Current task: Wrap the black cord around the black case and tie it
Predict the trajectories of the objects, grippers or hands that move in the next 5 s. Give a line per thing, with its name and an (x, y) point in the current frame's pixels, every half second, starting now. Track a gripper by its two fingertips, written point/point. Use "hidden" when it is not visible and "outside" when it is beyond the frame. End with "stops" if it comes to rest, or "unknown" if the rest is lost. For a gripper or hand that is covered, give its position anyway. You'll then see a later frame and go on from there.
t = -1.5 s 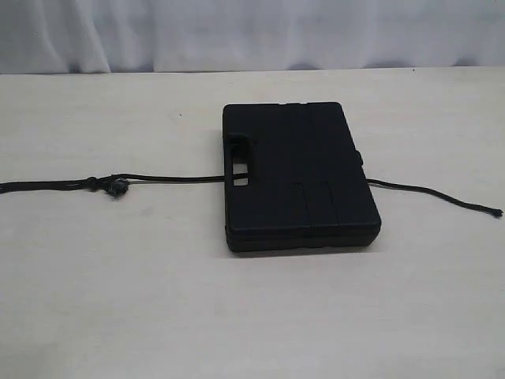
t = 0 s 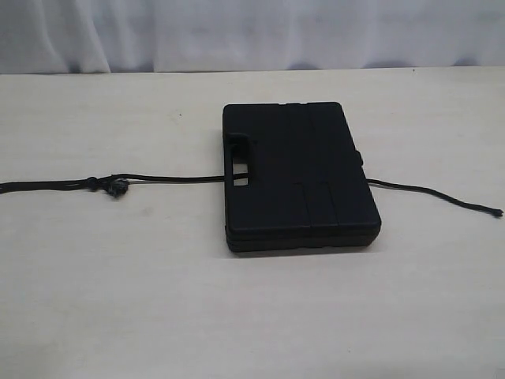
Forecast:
black plastic case: (298, 177) (298, 177) (298, 177) (298, 177) (298, 177) (298, 177) (298, 177) (298, 177) (299, 175) (297, 163) (295, 146)
robot's right gripper: outside (327, 143)/(363, 138) (232, 172)/(270, 153) (180, 176)/(216, 164) (209, 174)/(233, 168) (214, 178)/(236, 172) (215, 184)/(238, 178) (213, 179)/(236, 173) (220, 178)/(232, 174) (226, 156)/(238, 152) (238, 102)/(252, 102)

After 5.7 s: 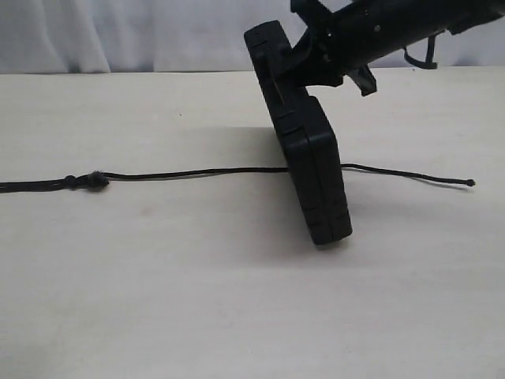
black plastic case: (302, 136) (323, 132) (331, 132) (338, 132) (352, 128) (338, 130) (315, 134) (304, 134) (301, 134) (298, 135) (297, 135)
black cord: (223, 171) (224, 167) (224, 167) (224, 167) (213, 167) (206, 169) (201, 170) stops
robot's right gripper: (271, 68)/(280, 77) (309, 64)/(317, 73) (321, 66)/(335, 77) (332, 70)/(349, 80) (355, 84)/(373, 90) (348, 72)/(367, 76) (306, 80)/(323, 82) (287, 80)/(305, 84) (284, 79)/(303, 86) (279, 78)/(297, 86) (277, 77)/(295, 85)

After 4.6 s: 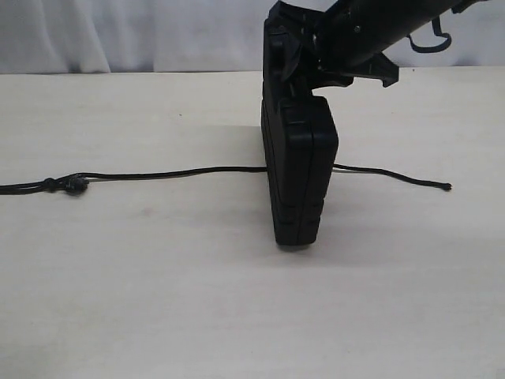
black cord: (200, 171) (200, 171) (200, 171) (200, 171) (200, 171) (200, 171) (200, 171) (200, 171) (200, 171) (200, 171) (210, 160)
robot's left gripper: outside outside outside outside outside outside outside (28, 172)/(60, 189) (35, 178)/(49, 206) (45, 179)/(57, 206) (75, 193)/(81, 197)

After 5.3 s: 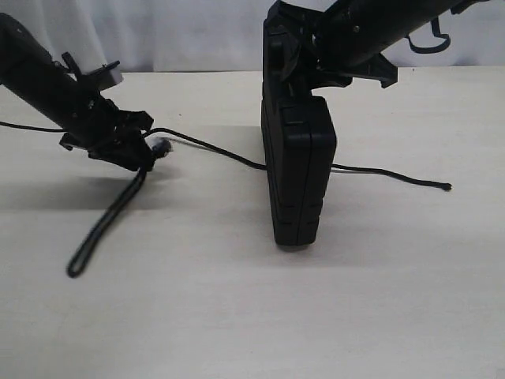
black cord: (219, 151) (226, 154) (226, 154) (226, 154) (233, 157) (244, 158) (256, 156) (257, 152) (266, 150) (276, 146) (284, 144)
robot's left gripper: (139, 168)/(154, 165) (150, 176)/(168, 175) (119, 172)/(113, 197) (137, 172)/(115, 189) (147, 181)/(129, 197) (155, 172)/(156, 178) (152, 118)/(155, 124) (150, 93)/(154, 100) (170, 94)/(172, 101) (191, 95)/(194, 103) (220, 89)/(223, 97)

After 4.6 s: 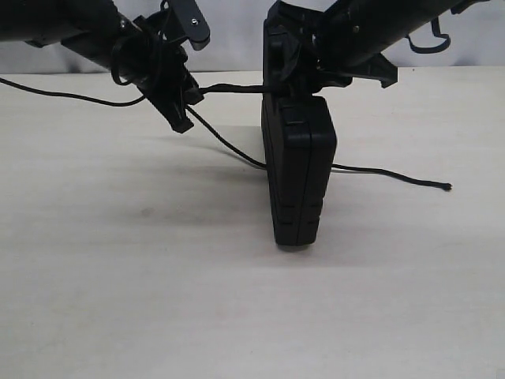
black cord: (279, 145) (286, 143) (294, 142) (302, 140) (307, 142) (309, 143) (309, 143) stops
robot's left gripper: (197, 93)/(200, 100) (231, 89)/(234, 97) (247, 87)/(250, 95) (255, 71)/(258, 80) (264, 88)/(267, 96) (280, 85)/(284, 94) (260, 93)/(265, 132) (239, 98)/(243, 135) (257, 111)/(257, 112) (263, 104)/(264, 105) (270, 113)/(271, 114)

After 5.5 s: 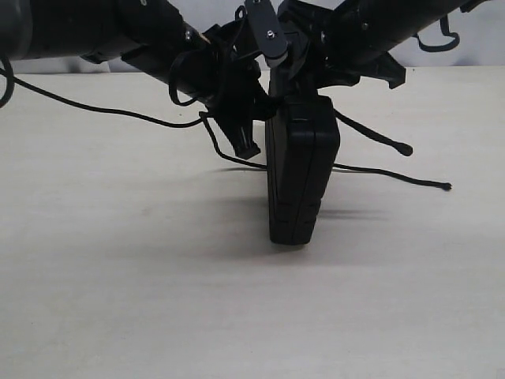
robot's left gripper: (276, 111)/(276, 113) (283, 106)/(283, 108) (291, 104)/(291, 105) (298, 105)/(299, 106) (264, 80)/(274, 128) (239, 89)/(243, 138) (244, 105)/(245, 113) (264, 114)/(264, 116) (276, 116)/(276, 117) (240, 86)/(243, 127) (242, 100)/(246, 134)
robot's right gripper: (281, 77)/(299, 85) (282, 76)/(300, 85) (282, 78)/(300, 87) (284, 82)/(302, 90) (278, 83)/(296, 91) (274, 83)/(291, 92) (275, 84)/(292, 93) (276, 87)/(293, 95) (282, 87)/(300, 95) (277, 87)/(294, 95) (276, 87)/(294, 95)

